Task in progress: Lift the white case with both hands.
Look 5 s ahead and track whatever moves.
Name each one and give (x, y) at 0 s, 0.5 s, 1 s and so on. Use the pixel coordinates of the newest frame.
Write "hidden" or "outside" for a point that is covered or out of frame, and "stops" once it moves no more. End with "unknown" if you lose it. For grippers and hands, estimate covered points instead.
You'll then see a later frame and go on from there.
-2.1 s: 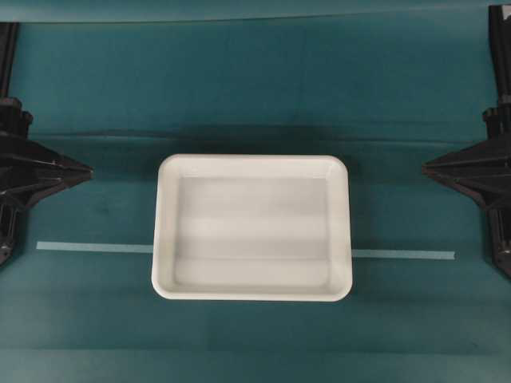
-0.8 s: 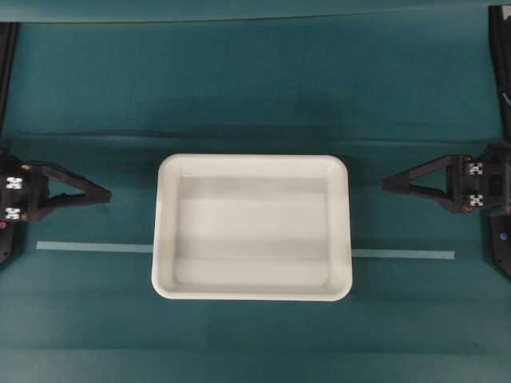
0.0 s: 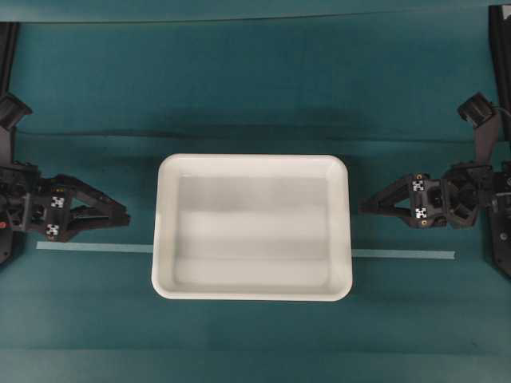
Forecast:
white rectangular case: (252, 227) (252, 227) (252, 227) (252, 227) (252, 227) (252, 231) (250, 228) (252, 224) (259, 212) (266, 203) (268, 192)
robot's left gripper: (111, 211) (129, 218) (145, 214) (155, 214) (158, 216) (155, 224) (156, 216) (150, 206) (146, 198) (145, 188) (138, 178)
robot's right gripper: (380, 204) (376, 227) (366, 227) (353, 218) (348, 216) (348, 221) (347, 222) (355, 223) (373, 203) (391, 192) (401, 181)

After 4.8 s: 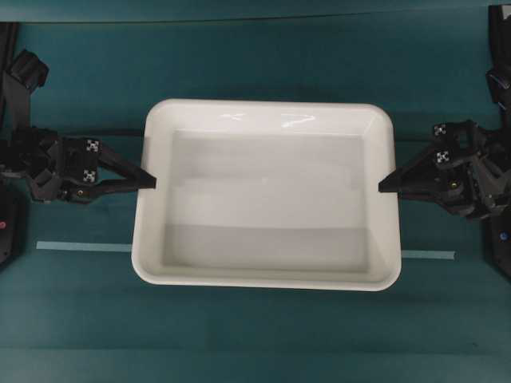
white rectangular case: (267, 194) (270, 188) (272, 177) (278, 164) (281, 153) (279, 151) (279, 161) (268, 192) (260, 207) (257, 213) (256, 217)
robot's left gripper: (137, 181) (137, 170) (131, 153) (127, 141) (117, 129) (115, 126) (128, 141) (141, 172) (145, 192) (141, 201) (143, 207)
robot's right gripper: (399, 182) (405, 176) (416, 168) (433, 152) (449, 136) (447, 134) (430, 151) (393, 192) (373, 204) (370, 208) (365, 213)

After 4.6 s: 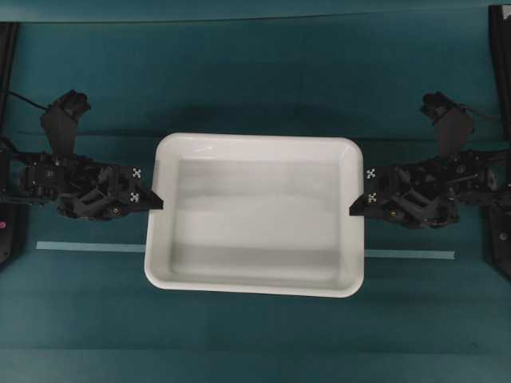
white rectangular case: (256, 214) (256, 217) (255, 221) (255, 224) (255, 223) (258, 219) stops
robot's left gripper: (140, 203) (143, 208) (144, 213) (145, 213) (147, 213) (143, 213) (143, 211) (139, 198) (101, 182) (62, 171) (30, 165)
robot's right gripper: (369, 208) (365, 213) (360, 217) (359, 218) (360, 216) (372, 210) (370, 211) (368, 201) (387, 176) (419, 164) (452, 161)

